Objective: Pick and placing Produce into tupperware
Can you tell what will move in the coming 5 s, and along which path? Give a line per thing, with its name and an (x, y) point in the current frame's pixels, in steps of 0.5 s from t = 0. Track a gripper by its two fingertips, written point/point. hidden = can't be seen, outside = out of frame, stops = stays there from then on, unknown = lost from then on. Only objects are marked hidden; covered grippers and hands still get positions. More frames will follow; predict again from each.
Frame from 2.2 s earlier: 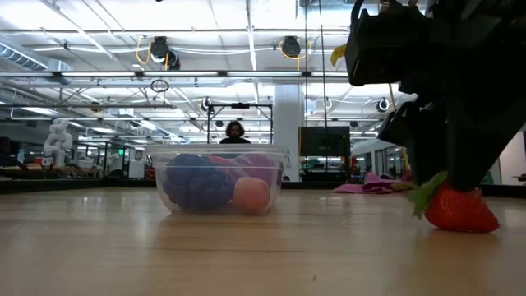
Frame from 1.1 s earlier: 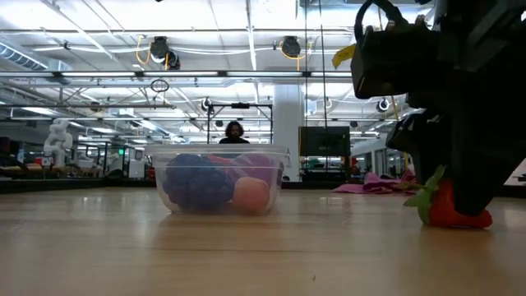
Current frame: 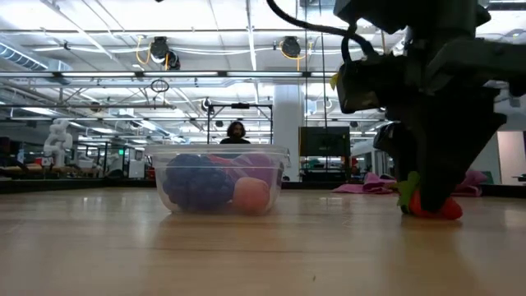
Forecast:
red toy strawberry: (429, 200) (427, 199) (427, 199) (427, 199) (427, 199) (422, 197) (415, 193) (415, 193) (415, 193) (411, 190) (378, 142)
robot's right gripper: (422, 218)/(407, 217) (422, 216)/(405, 214) (421, 215)/(406, 214) (432, 226)/(420, 223) (441, 230)/(428, 227) (438, 201)/(427, 203) (432, 198)/(419, 201) (421, 195)/(409, 198) (426, 209)/(412, 210) (423, 210)/(413, 210) (396, 171)/(388, 177)

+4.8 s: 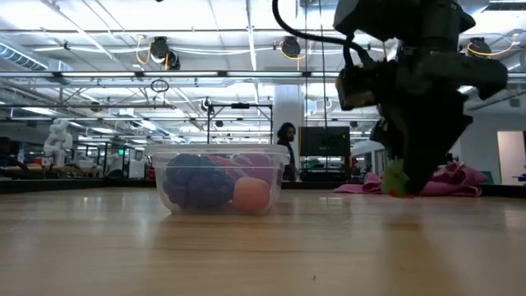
red toy strawberry: (400, 178) (344, 86) (290, 110) (250, 136) (251, 163) hidden hidden hidden hidden hidden hidden
robot's left gripper: (163, 1)/outside (164, 5)/outside (153, 22)/(151, 17) (153, 25)/(151, 20) (155, 24)/(153, 20) (155, 24)/(153, 20) (156, 24)/(154, 20) (149, 27)/(148, 24) (139, 7)/(139, 2) outside (104, 45)/(105, 36)
robot's right gripper: (409, 197)/(401, 199) (349, 89)/(340, 108) (255, 45)/(252, 63) (247, 140)/(247, 147) (253, 165)/(253, 170) (256, 165)/(254, 171) (249, 156)/(248, 164) (297, 77)/(293, 95) outside outside/(448, 0) outside/(423, 30)

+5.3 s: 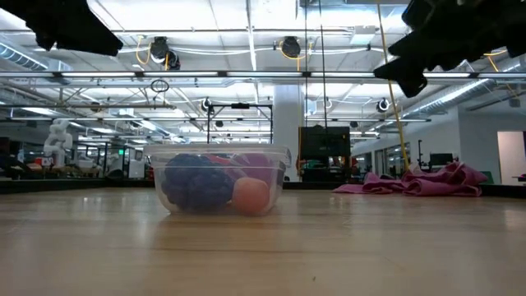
robot's left gripper: (119, 54)/(124, 48) (110, 65)/(112, 57) (112, 74)/(112, 63) (120, 104)/(123, 96) (141, 90)/(143, 82) (118, 84)/(120, 76) (115, 86)/(114, 78) stops
robot's right gripper: (391, 46)/(377, 68) (388, 29)/(375, 50) (439, 17)/(415, 42) (436, 31)/(413, 53) (431, 38)/(410, 59) (430, 39)/(409, 60) (461, 13)/(429, 36) (423, 50)/(405, 68) (408, 75)/(397, 88) stops

